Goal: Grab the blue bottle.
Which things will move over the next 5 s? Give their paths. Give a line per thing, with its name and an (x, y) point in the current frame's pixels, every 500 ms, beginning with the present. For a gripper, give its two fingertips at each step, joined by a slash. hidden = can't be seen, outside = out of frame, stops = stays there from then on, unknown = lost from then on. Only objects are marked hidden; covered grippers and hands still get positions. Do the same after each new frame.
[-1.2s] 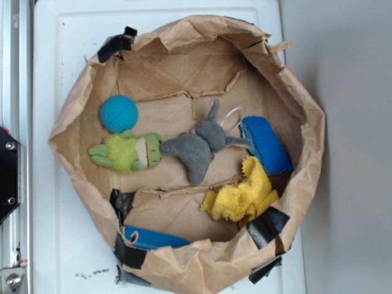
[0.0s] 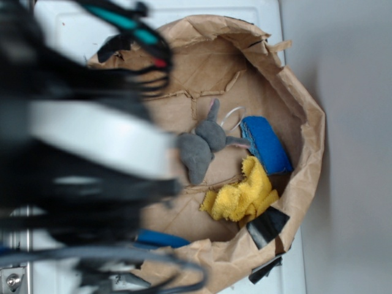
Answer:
gray plush rabbit: (200, 146) hidden (200, 146) hidden hidden (200, 146) (197, 148) (193, 153) (191, 157) hidden hidden
robot's right gripper: (124, 135)/(127, 224) (155, 134)/(159, 204) (160, 151)/(155, 215) (161, 151)/(156, 215) (188, 144)/(186, 205) (198, 134)/(197, 190) (172, 160)/(168, 215) (166, 185)/(166, 241) (155, 197)/(154, 254) (155, 201)/(153, 259) (156, 202)/(154, 259)

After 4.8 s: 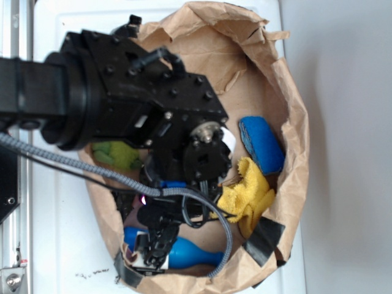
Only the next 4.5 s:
blue plastic bottle: (168, 249) (169, 250) (171, 249) (172, 245) (170, 233) (169, 228) (170, 220) (167, 182) (159, 130) (146, 107)
yellow cloth: (245, 197) (246, 198) (246, 198) (245, 198) (246, 197) (246, 195) (247, 194) (246, 189) (242, 183) (242, 183)
gray plush rabbit: hidden hidden (189, 160) (188, 161) (189, 162) (189, 162) (193, 158) (201, 149) (208, 141) (208, 141)
robot's right gripper: (155, 202)/(153, 259) (167, 206)/(169, 262) (167, 209)/(170, 265) (166, 224)/(166, 279) (167, 228)/(165, 283) (166, 232)/(165, 275) (166, 225)/(165, 268) (181, 177)/(184, 221) (162, 127)/(168, 178) (145, 103)/(163, 158)

